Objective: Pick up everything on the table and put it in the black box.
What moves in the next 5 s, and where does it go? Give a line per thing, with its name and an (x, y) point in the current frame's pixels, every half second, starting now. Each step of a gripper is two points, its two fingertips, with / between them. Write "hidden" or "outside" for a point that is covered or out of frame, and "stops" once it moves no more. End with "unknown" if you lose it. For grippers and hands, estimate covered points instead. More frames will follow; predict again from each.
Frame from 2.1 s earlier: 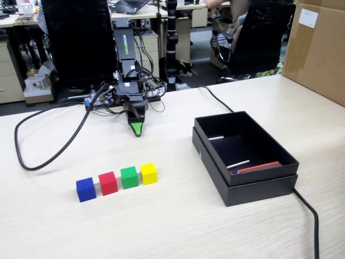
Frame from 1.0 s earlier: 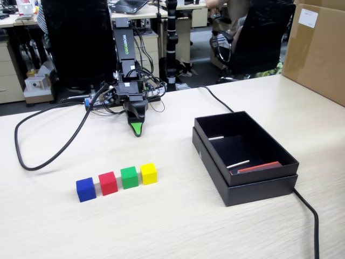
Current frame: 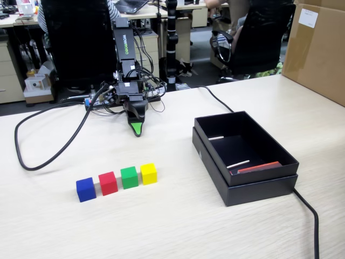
black robot gripper: (138, 135)/(138, 133) (138, 135)/(138, 133) (138, 135)/(138, 133) (138, 135)/(138, 133) (138, 135)/(138, 133) (138, 135)/(138, 133) (138, 135)/(138, 133) (126, 126)/(126, 123) (111, 135)/(110, 136) (96, 158)/(93, 166) (84, 178)/(79, 194)

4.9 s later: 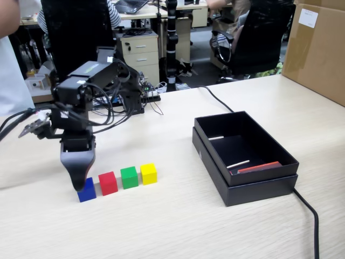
blue cube: (86, 189) (85, 188) (101, 163) (161, 119) (216, 112) (219, 125) (222, 135) (224, 144) stops
red cube: (108, 183) (108, 183) (108, 183) (108, 183) (108, 183) (108, 183) (108, 183) (108, 183) (108, 183) (107, 181) (143, 132)
black robot gripper: (84, 176)/(79, 190) (86, 182)/(81, 199) (101, 161)/(99, 174) (158, 121)/(164, 129) (211, 115)/(224, 119) (195, 124)/(206, 131) (152, 128)/(156, 138) (116, 137)/(115, 150) (108, 168)/(105, 183) (107, 178)/(104, 192) (141, 132)/(143, 142)

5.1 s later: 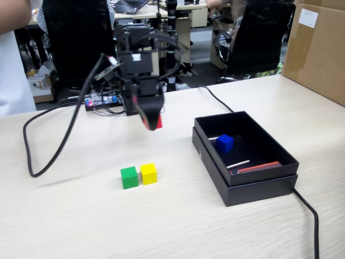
red cube: (153, 119) (226, 115) (226, 131) stops
green cube: (129, 178) (129, 178) (129, 178) (129, 178) (128, 173) (126, 166) (123, 159) (170, 148) (217, 138) (215, 141) (213, 145)
black robot gripper: (149, 120)/(153, 129) (220, 116)/(234, 121) (212, 122)/(228, 125) (164, 124)/(173, 130) (132, 135)/(134, 146) (127, 147)/(127, 158) (122, 158)/(120, 169) (167, 148)/(171, 158) (212, 139)/(222, 147) (190, 148)/(197, 159) (168, 158)/(171, 171)

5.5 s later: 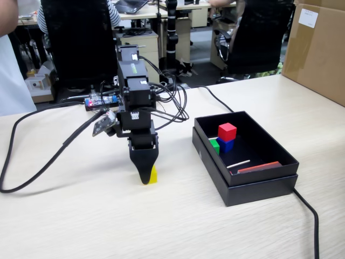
yellow cube: (149, 174) (166, 140) (203, 122) (218, 130) (215, 138) stops
black robot gripper: (146, 168)/(146, 183) (162, 140)/(167, 151) (197, 123)/(208, 131) (212, 130)/(226, 137) (209, 135)/(227, 144) (183, 106)/(197, 101) (141, 116)/(146, 108) (142, 128)/(148, 117) (142, 135)/(149, 118) stops

